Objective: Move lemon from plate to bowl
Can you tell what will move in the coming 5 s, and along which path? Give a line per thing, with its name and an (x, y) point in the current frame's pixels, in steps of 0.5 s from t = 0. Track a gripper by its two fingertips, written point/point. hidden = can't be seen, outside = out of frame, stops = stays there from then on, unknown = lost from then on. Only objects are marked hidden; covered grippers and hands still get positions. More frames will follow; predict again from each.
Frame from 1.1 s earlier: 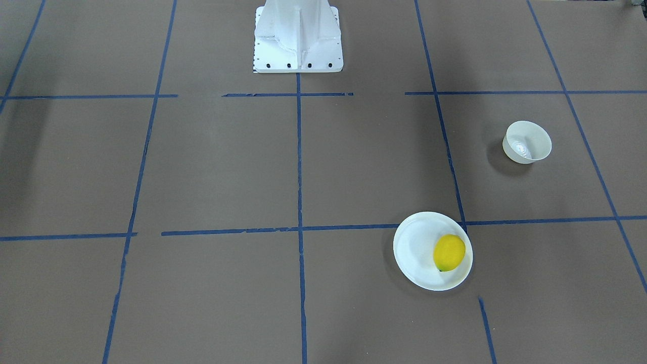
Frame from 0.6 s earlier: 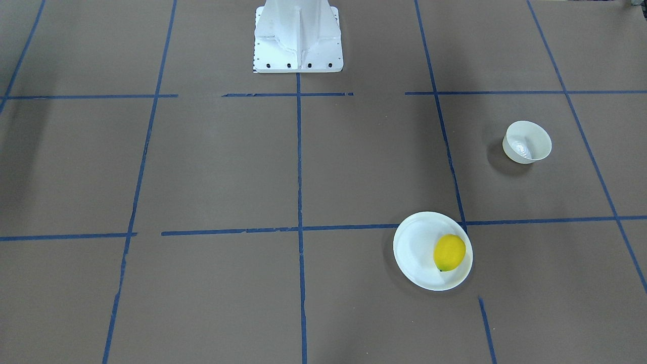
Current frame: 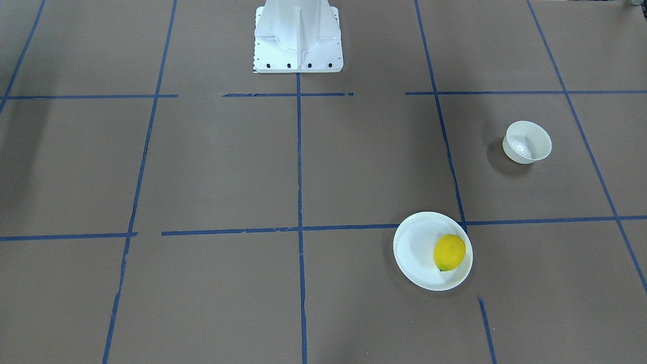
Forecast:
yellow lemon: (449, 253) (449, 253) (449, 253) (449, 253) (449, 253) (450, 254) (453, 256) (468, 257) (508, 232) (546, 189) (558, 152)
black robot gripper: outside outside (483, 229)/(529, 241) (468, 236)/(509, 248) (446, 247)/(482, 257) (435, 253)/(467, 263) (437, 253)/(469, 263) (452, 253)/(483, 263) (493, 229)/(523, 235) (531, 189)/(560, 189) (543, 154)/(572, 148)

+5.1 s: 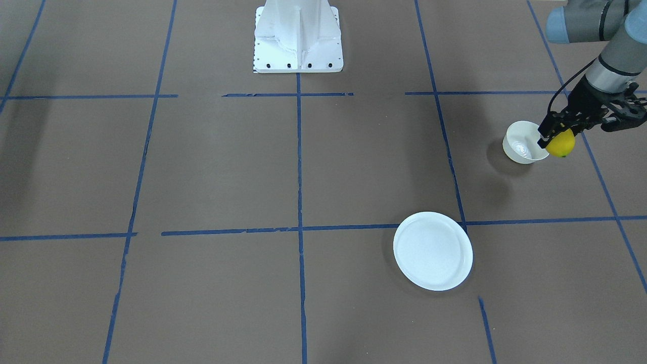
yellow lemon: (561, 142) (548, 142) (535, 143) (529, 143) stops
black robot gripper: (546, 144)/(575, 136) (533, 143)/(562, 138) (520, 143)/(549, 139) (525, 136)/(556, 135) (534, 130)/(567, 130) outside outside outside outside outside outside

